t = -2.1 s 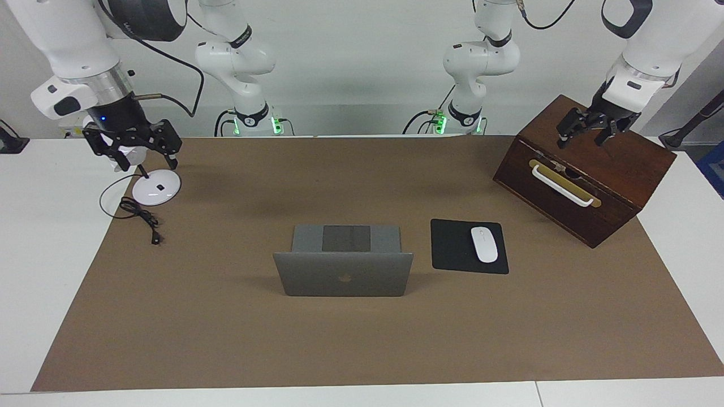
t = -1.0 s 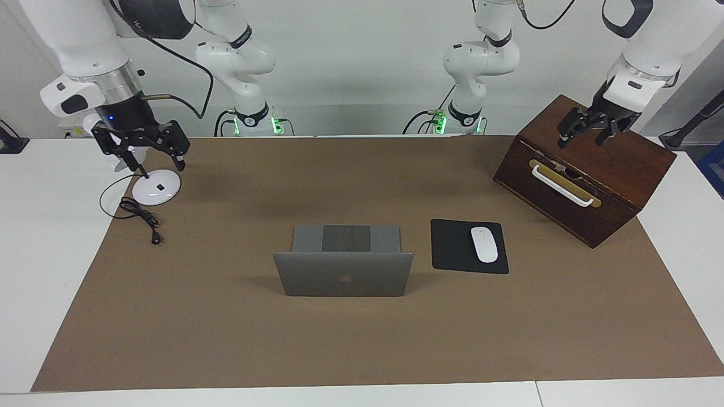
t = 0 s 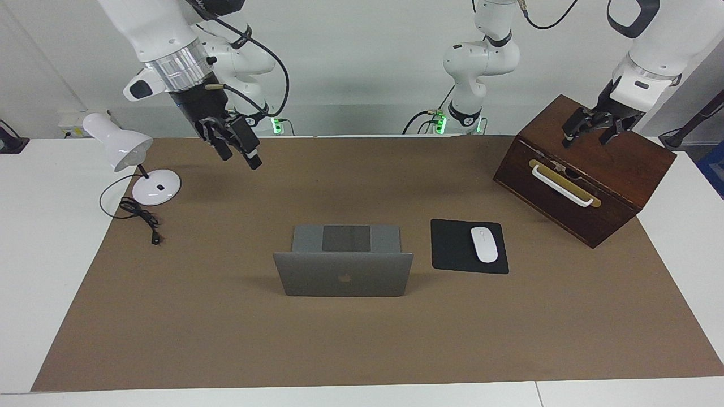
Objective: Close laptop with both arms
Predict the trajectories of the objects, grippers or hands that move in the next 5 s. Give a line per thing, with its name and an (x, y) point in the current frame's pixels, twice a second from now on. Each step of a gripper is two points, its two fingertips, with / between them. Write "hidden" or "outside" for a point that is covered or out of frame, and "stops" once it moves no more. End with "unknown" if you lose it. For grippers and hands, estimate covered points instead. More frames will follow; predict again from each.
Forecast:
robot's left gripper: (568, 144)/(602, 140) (573, 147)/(592, 144) (571, 150)/(571, 150) (532, 164)/(532, 164) (490, 182)/(490, 182) (452, 183)/(452, 183) (423, 191)/(424, 191) (400, 205)/(400, 205) (398, 213)/(398, 213) (396, 226)/(396, 226) (392, 231)/(393, 231)
robot's right gripper: (229, 159)/(256, 167) (239, 169)/(263, 176) (243, 187)/(247, 187) (241, 201)/(242, 201) (270, 224)/(271, 224) (284, 252)/(284, 252) (282, 281)/(282, 281) (277, 287)/(277, 287) (306, 281)/(306, 281) (329, 271)/(329, 271) (332, 273)/(332, 273)

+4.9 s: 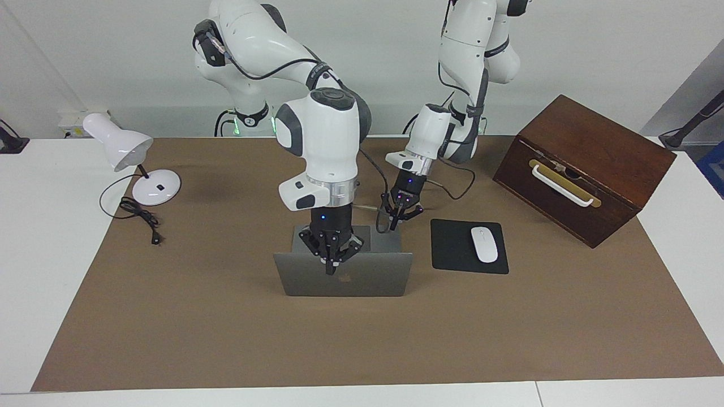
robot's right gripper: (330, 273)/(331, 273) (333, 273)/(334, 274) (334, 273)/(334, 273) (336, 278)/(336, 278) (339, 285)/(339, 285) (343, 280)/(344, 280) (360, 265)/(360, 265) (365, 262)/(365, 262) (372, 262)/(373, 262) (376, 268)/(376, 268) (379, 266)/(379, 266)

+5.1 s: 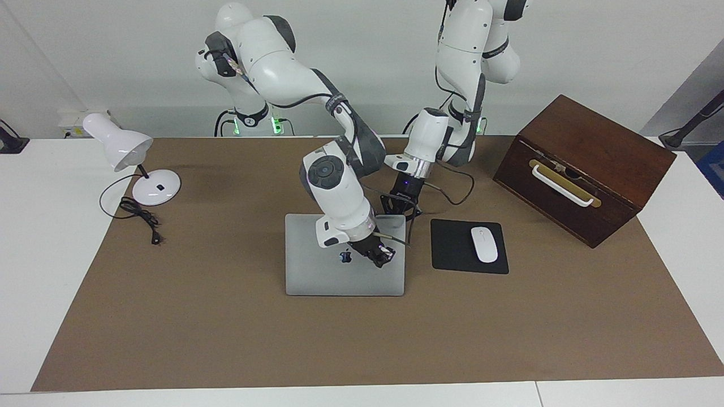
robot's right gripper: (380, 266)/(380, 266) (381, 265)/(381, 265) (372, 261)/(373, 261) (369, 259)/(370, 259) (368, 258)/(369, 258) (368, 258)/(368, 258) (368, 258)/(368, 258) (364, 253)/(364, 253) (352, 245)/(352, 245) (313, 233)/(314, 233) (247, 200)/(247, 200)

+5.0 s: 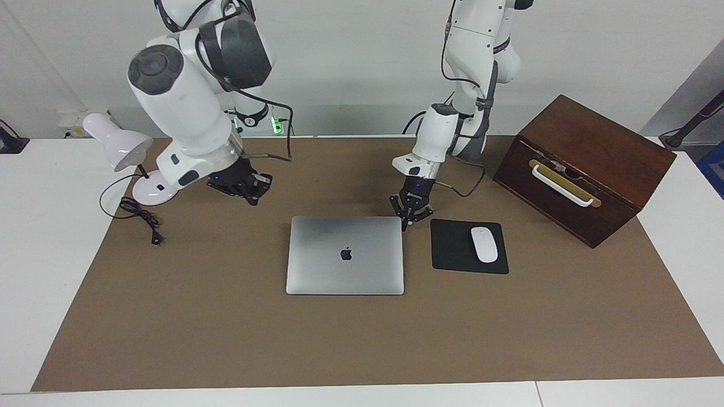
robot's left gripper: (403, 231)/(403, 231) (405, 217)/(406, 217) (422, 202)/(423, 202) (466, 187)/(466, 187) (534, 166)/(534, 166) (559, 154)/(571, 154) (560, 146)/(596, 144) (565, 141)/(602, 139) (557, 146)/(594, 145) stops
robot's right gripper: (254, 203)/(255, 203) (178, 168)/(190, 167) (122, 158)/(171, 156) (127, 172)/(174, 171) (126, 180)/(171, 179) (125, 181)/(170, 180) (123, 148)/(168, 148) (128, 147)/(172, 148) (136, 148)/(178, 149) (147, 133)/(187, 133) (146, 127)/(187, 127)

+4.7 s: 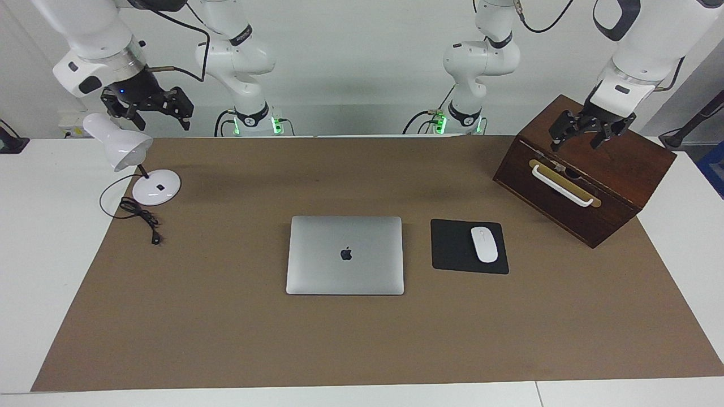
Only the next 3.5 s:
robot's right gripper: (145, 128)/(186, 128) (146, 127)/(187, 127) (147, 134)/(188, 134) (146, 146)/(187, 146) (145, 152)/(186, 152) stops

